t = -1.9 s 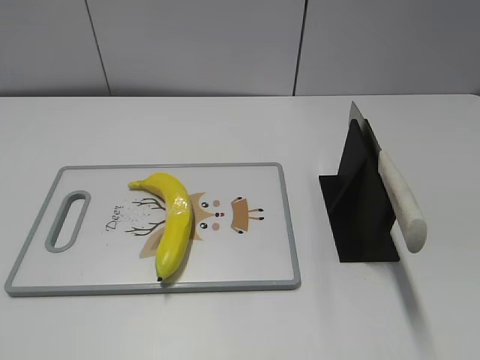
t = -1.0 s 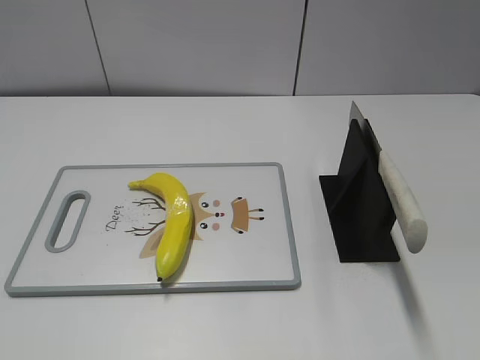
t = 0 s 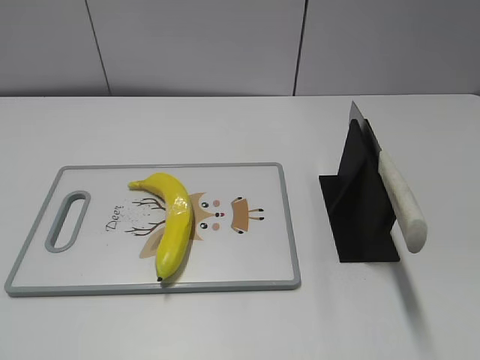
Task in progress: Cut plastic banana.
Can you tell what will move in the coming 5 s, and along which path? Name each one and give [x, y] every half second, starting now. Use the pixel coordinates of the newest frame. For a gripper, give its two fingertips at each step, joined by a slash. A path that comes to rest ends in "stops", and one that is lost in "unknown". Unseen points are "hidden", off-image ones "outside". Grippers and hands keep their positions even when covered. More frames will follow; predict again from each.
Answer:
white-handled kitchen knife: [389, 178] [389, 178] [389, 178] [389, 178] [389, 178] [389, 177] [395, 147] [381, 72] [294, 63] [247, 88] [193, 124]
robot's left gripper: outside outside outside outside outside outside outside outside outside outside [87, 75]/[87, 120]
robot's right gripper: outside outside outside [408, 192]/[463, 184] [373, 217]/[422, 217] [387, 227]/[403, 227] [391, 197]/[407, 198] [395, 123]/[410, 121] [342, 106]/[350, 99] [311, 110]/[314, 102] [274, 140]/[273, 132]

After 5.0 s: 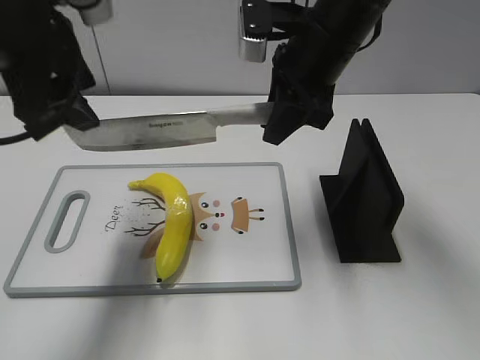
white-handled kitchen knife: [189, 127] [189, 134] [198, 171] [200, 191] [200, 186] [192, 127] [222, 136] [249, 104] [276, 73] [315, 81] [363, 117]
robot's left gripper: [93, 83]/[92, 127] [116, 136]/[114, 150] [124, 179]/[124, 179] [133, 215]/[133, 215] [129, 197]/[129, 198] [110, 137]/[110, 138] [107, 108]/[108, 150] [23, 46]/[57, 92] outside outside outside
robot's right gripper: [272, 140]/[271, 132] [265, 149]/[264, 141] [272, 176]/[271, 168] [281, 222]/[280, 214] [278, 199]/[277, 191] [280, 141]/[279, 131] [288, 139]/[287, 130] [288, 114]/[293, 107] [296, 80]/[305, 76] [344, 113]/[356, 110] [378, 151]/[393, 149]

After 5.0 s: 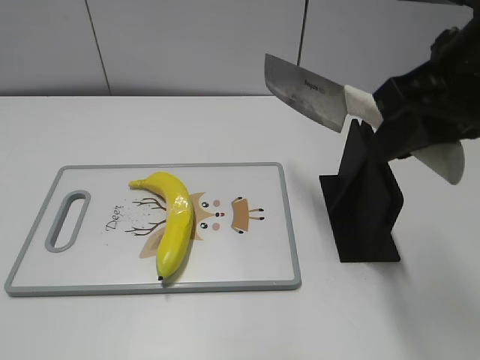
white-handled kitchen knife: [363, 117] [387, 122] [418, 119] [424, 124] [414, 133] [403, 143] [410, 134] [400, 169] [395, 181] [393, 186] [393, 186]
robot's right gripper: [378, 151]/[393, 149] [403, 166]/[419, 165] [455, 147]/[473, 148] [426, 161]/[443, 161] [398, 189]/[414, 188] [402, 190]/[418, 189] [413, 173]/[429, 173] [403, 203]/[419, 203] [374, 216]/[422, 215] [425, 214]/outside outside

